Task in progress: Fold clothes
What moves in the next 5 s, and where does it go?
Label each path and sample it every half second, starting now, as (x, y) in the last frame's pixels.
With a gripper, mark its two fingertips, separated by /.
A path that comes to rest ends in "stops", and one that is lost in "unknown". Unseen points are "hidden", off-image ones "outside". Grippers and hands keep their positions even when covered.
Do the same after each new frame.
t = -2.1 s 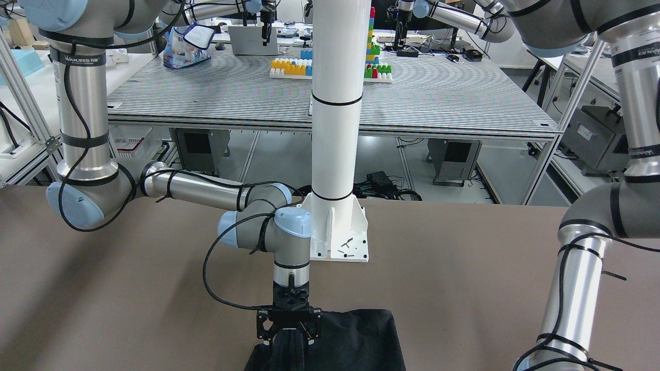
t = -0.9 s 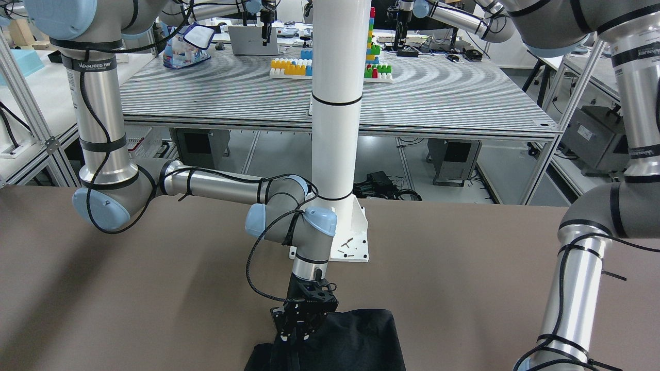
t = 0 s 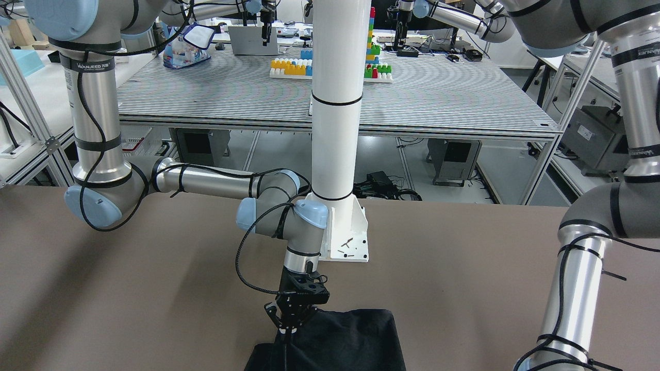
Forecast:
black garment: (330, 346) (320, 341) (320, 341) (320, 341) (316, 343) (312, 345) (307, 348) stops
left gripper: (284, 333)/(293, 332) (262, 328)/(271, 327) outside outside outside outside outside outside outside (202, 369)/(230, 368) (203, 368)/(230, 367)
right gripper: outside outside outside outside outside outside outside outside outside (379, 333)/(405, 332) (356, 317)/(379, 321)

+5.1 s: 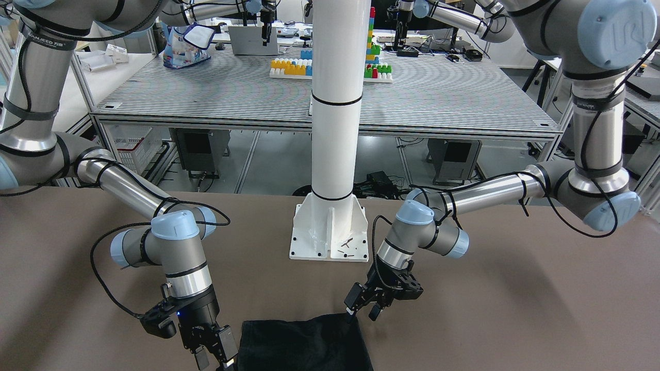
black garment: (306, 348) (306, 348) (307, 348) (312, 345) (317, 341) stops
left gripper: (203, 368)/(230, 367) (205, 367)/(232, 364) (207, 365)/(234, 361) (219, 353)/(246, 351) (231, 341)/(257, 341) (239, 333)/(266, 335) (240, 338)/(266, 339) (242, 340)/(267, 341) (248, 338)/(270, 341) (254, 336)/(274, 340) (260, 333)/(275, 336)
right gripper: (350, 312)/(372, 318) (345, 316)/(364, 321) (342, 318)/(357, 322) (352, 309)/(363, 313) (361, 301)/(369, 304) (368, 295)/(373, 298) stops

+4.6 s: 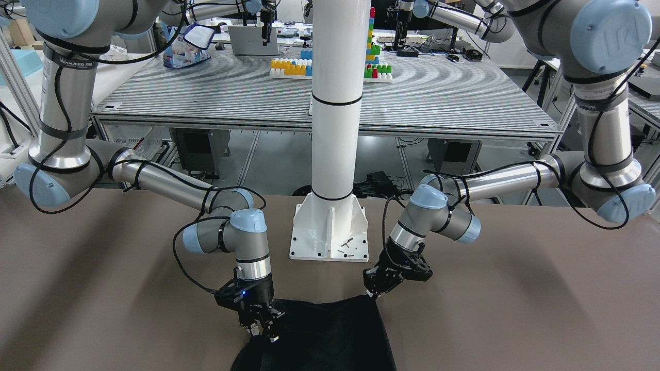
black garment: (321, 339) (320, 338) (320, 337) (319, 327) (318, 314) (317, 325) (316, 344) (315, 363) (309, 367) stops
left gripper: (256, 335)/(274, 340) (262, 332)/(275, 335) (268, 329)/(275, 329) (273, 301)/(279, 300) (277, 268)/(283, 267) outside outside outside outside outside outside
right gripper: (369, 295)/(374, 297) (367, 293)/(372, 295) (364, 291)/(370, 293) (363, 271)/(368, 273) (362, 248)/(367, 251) outside outside outside outside outside outside

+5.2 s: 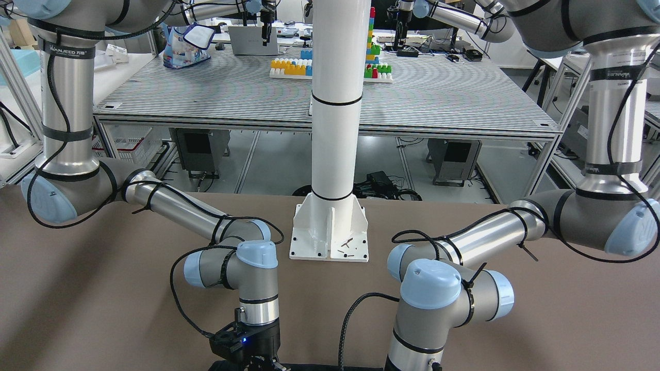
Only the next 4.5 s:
black garment: (307, 368) (307, 368) (307, 368) (307, 368) (279, 367) (264, 366) stops

